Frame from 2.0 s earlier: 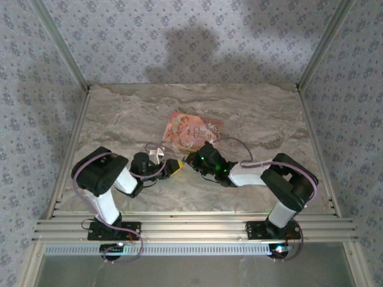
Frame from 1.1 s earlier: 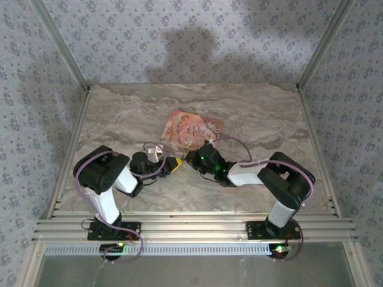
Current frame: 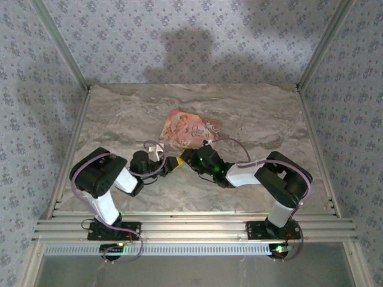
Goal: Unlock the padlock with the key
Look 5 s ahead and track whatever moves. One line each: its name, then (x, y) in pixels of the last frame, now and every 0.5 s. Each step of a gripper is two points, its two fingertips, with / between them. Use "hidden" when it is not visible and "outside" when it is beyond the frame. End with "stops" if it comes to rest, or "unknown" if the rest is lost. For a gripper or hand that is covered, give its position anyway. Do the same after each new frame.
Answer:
small silver key: hidden (183, 167) hidden hidden hidden (171, 153) (172, 153) (173, 155) (173, 155) (174, 159) (176, 159)
robot's left gripper: (182, 161)/(182, 161) (182, 168)/(182, 168) (182, 171)/(182, 171) (180, 170)/(180, 170) (167, 157)/(167, 157) (170, 154)/(170, 154) (171, 154)/(171, 154) (172, 157)/(172, 157) stops
robot's right gripper: (182, 154)/(186, 158) (186, 159)/(193, 166) (182, 158)/(189, 164) (186, 166)/(193, 170) (182, 153)/(186, 153) (172, 154)/(174, 153) (173, 154)/(174, 153) (173, 153)/(175, 152) (173, 153)/(173, 153) (175, 151)/(175, 151) (179, 151)/(179, 151)

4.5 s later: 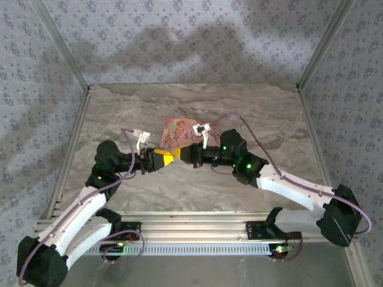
small silver key: (174, 159) (176, 159) (177, 158) (177, 157) (178, 157) (174, 159) (167, 168) (162, 177) stops
robot's left gripper: (172, 156)/(173, 158) (171, 155)/(171, 158) (175, 154)/(175, 157) (176, 156)/(176, 158) (176, 158)/(176, 158) (173, 161)/(173, 161) (164, 171)/(164, 171) (160, 181)/(160, 181) stops
robot's right gripper: (175, 151)/(175, 151) (179, 151)/(179, 151) (178, 152)/(178, 152) (178, 151)/(178, 151) (178, 150)/(178, 150) (178, 148)/(185, 146) (188, 155)/(200, 156) (183, 153)/(195, 154) (185, 164)/(197, 165) (180, 159)/(192, 161) (182, 156)/(193, 159)

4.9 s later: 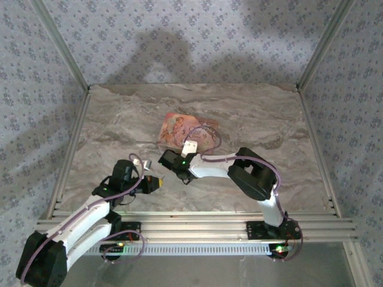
pink printed zipper pouch: (188, 133) (192, 135) (195, 137) (198, 139) (200, 140) (200, 139) (201, 137) (201, 139) (200, 143) (197, 145) (195, 145)
small silver key: (163, 178) (165, 178) (167, 177) (168, 176) (169, 176) (169, 177) (168, 178) (170, 178) (178, 177) (180, 172) (182, 167)
robot's left gripper: (161, 182)/(161, 182) (161, 182)/(161, 182) (167, 179)/(167, 179) (168, 176)/(168, 176) (167, 178)/(167, 178) (167, 178)/(167, 178) (167, 179)/(167, 179) (167, 179)/(167, 179) (175, 181)/(175, 181) (178, 175)/(178, 175) (180, 170)/(180, 171)
robot's right gripper: (182, 157)/(193, 160) (189, 157)/(192, 157) (190, 165)/(192, 165) (193, 166)/(193, 166) (193, 166)/(204, 166) (194, 162)/(204, 163) (196, 162)/(202, 163) (195, 162)/(199, 162) (195, 167)/(198, 167) (190, 165)/(193, 165) (187, 163)/(189, 164)

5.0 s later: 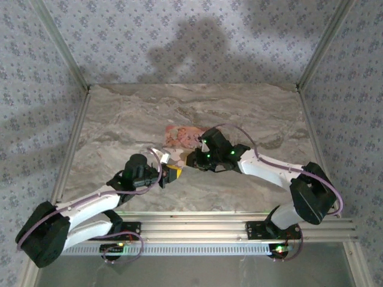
robot's right gripper: (187, 164)/(189, 165) (186, 161)/(189, 163) (186, 161)/(189, 162) (186, 161)/(188, 162) (185, 160)/(188, 162) (185, 160)/(187, 162) (185, 162)/(188, 163) (184, 163)/(187, 164) (184, 162)/(186, 164) (180, 162)/(185, 165) (183, 170)/(192, 175)

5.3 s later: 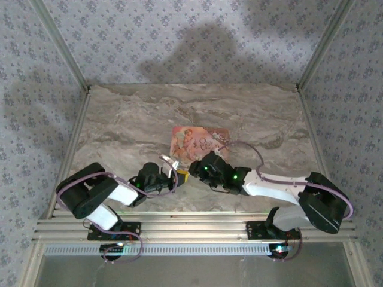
robot's left gripper: (187, 174)/(187, 174) (188, 176)/(188, 176) (189, 176)/(189, 176) (189, 177)/(189, 177) (183, 176)/(188, 180) (186, 178)/(191, 182) (189, 177)/(189, 178) (179, 171)/(185, 177) (180, 177)/(186, 185) (184, 173)/(189, 181) (187, 174)/(190, 178)
robot's right gripper: (192, 169)/(201, 175) (193, 167)/(201, 174) (191, 167)/(198, 173) (193, 168)/(194, 169) stops

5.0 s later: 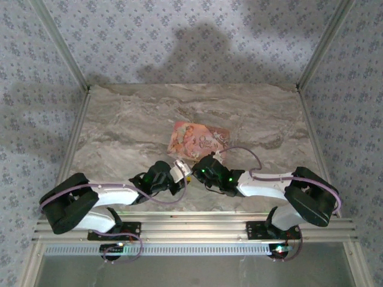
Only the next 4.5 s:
pink printed zipper pouch: (199, 142) (199, 142) (198, 141) (197, 139) (198, 141) (199, 142) (201, 143) (206, 142) (212, 141) (215, 142)
small blue padlock: (192, 173) (193, 173) hidden hidden (192, 171) (194, 172) hidden hidden (220, 169) (222, 168)
robot's left gripper: (187, 174)/(190, 178) (189, 177)/(189, 177) (188, 175)/(188, 175) (185, 171)/(185, 171) (189, 176)/(190, 177) (190, 177)/(190, 177) (192, 175)/(196, 181) (179, 169)/(186, 176) (175, 170)/(182, 177) (174, 171)/(182, 178)
robot's right gripper: (193, 169)/(194, 170) (194, 169)/(195, 170) (188, 165)/(196, 172) (188, 163)/(197, 171) (188, 165)/(195, 171) (194, 170)/(195, 172) (198, 171)/(199, 172) (216, 168)/(216, 168) (222, 168)/(222, 168) (226, 163)/(226, 163)

